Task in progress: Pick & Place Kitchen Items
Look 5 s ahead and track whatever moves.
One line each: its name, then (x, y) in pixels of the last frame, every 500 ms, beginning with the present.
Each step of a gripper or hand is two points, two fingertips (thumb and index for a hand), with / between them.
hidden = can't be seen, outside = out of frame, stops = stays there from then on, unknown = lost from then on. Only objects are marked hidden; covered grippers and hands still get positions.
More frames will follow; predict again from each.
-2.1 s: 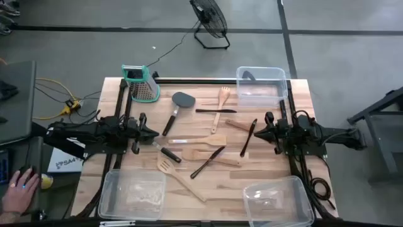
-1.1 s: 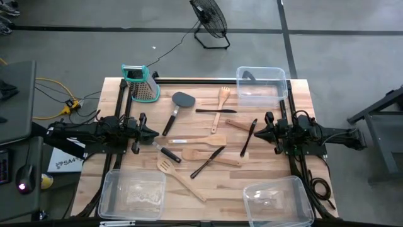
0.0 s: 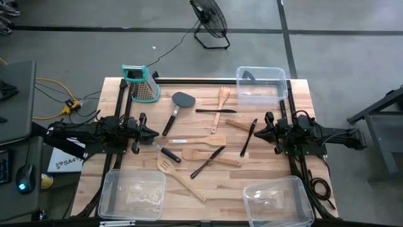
robot's right gripper: (254, 135)/(254, 134) (254, 135)/(254, 134) (254, 135)/(254, 134) (254, 131)/(254, 131) (256, 128)/(258, 128) (251, 130)/(258, 132) (248, 130)/(256, 133) (246, 137)/(255, 140) stops

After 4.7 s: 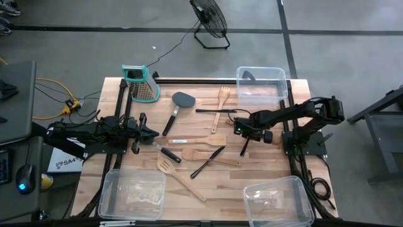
black plastic knife: (249, 137) (249, 137) (249, 137) (246, 137) (239, 132) (242, 107) (252, 85) (261, 76) (263, 77) (264, 78) (266, 81)
human hand: outside outside outside outside outside outside outside (283, 226)/(298, 225) (285, 226)/(298, 221) (286, 226)/(297, 214) (286, 225)/(296, 214)
robot's right gripper: (247, 136)/(251, 137) (248, 137)/(250, 137) (248, 138)/(249, 138) (246, 139)/(247, 139) (237, 131)/(237, 131) (238, 110)/(238, 110) (253, 86)/(254, 85) (258, 74)/(259, 74) (263, 77)/(264, 76) (263, 80)/(264, 78) (265, 83)/(266, 81)

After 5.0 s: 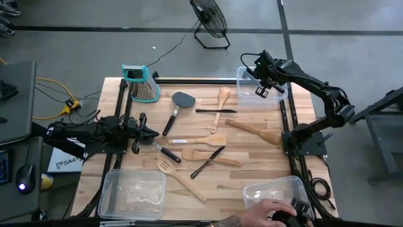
black plastic knife: (266, 81) (266, 82) (263, 87) (261, 92) (259, 96) stops
human hand: (286, 225)/(296, 214) (284, 219)/(295, 207) outside outside outside outside outside outside (200, 226)/(210, 223) stops
robot's right gripper: (265, 83)/(266, 81) (266, 83)/(267, 82) (264, 85)/(266, 82) (261, 77)/(264, 74) (248, 89)/(249, 86) (235, 104)/(236, 97) (214, 104)/(216, 96) (210, 111)/(214, 104) (212, 113)/(214, 106) (213, 115)/(214, 108) (214, 115)/(214, 109)

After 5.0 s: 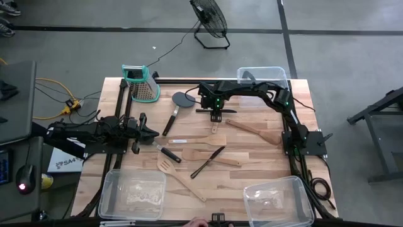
black plastic knife: (216, 111) (216, 111) (215, 110) (213, 104) (213, 96) (225, 85) (247, 81) (260, 80) (264, 80) (261, 86) (260, 94)
human hand: (198, 226)/(208, 224) (199, 226)/(209, 224) (199, 226)/(210, 224) (204, 226)/(214, 225) (208, 226)/(217, 226) outside (271, 226)/(284, 222) (285, 221)/(295, 208) (289, 214)/(296, 199) stops
robot's right gripper: (214, 115)/(214, 109) (214, 112)/(214, 111) (214, 112)/(214, 111) (211, 106)/(211, 106) (209, 96)/(210, 95) (224, 85)/(224, 84) (245, 81)/(246, 80) (259, 80)/(260, 79) (260, 80)/(261, 79) (260, 84)/(261, 83) (261, 84)/(262, 82)

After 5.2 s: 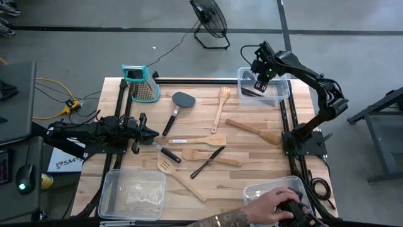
human hand: (293, 216)/(299, 199) (300, 226)/(312, 223) outside outside outside outside outside outside outside outside outside
robot's left gripper: (160, 136)/(159, 136) (160, 136)/(159, 136) (160, 136)/(159, 136) (160, 136)/(159, 136) (160, 136)/(159, 136) (160, 133)/(160, 133) (160, 124)/(160, 125) (161, 130)/(161, 130) (173, 129)/(174, 133) (188, 144)/(191, 150) (198, 152)/(203, 157)
robot's right gripper: (260, 80)/(262, 77) (253, 72)/(257, 65) (246, 81)/(249, 74) (255, 98)/(257, 90) (264, 113)/(266, 104) (265, 115)/(267, 107) (265, 115)/(267, 107) (265, 115)/(267, 108) (262, 122)/(262, 115) (266, 129)/(264, 121) (267, 130)/(265, 122)

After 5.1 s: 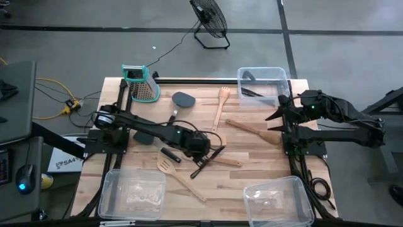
robot's left gripper: (198, 152)/(202, 157) (196, 153)/(201, 157) (200, 158)/(205, 163) (200, 165)/(204, 171) (203, 161)/(206, 167) (206, 161)/(208, 167) (205, 160)/(207, 167) (204, 162)/(206, 168) (202, 162)/(204, 168) (201, 164)/(202, 166) (201, 166)/(202, 167)

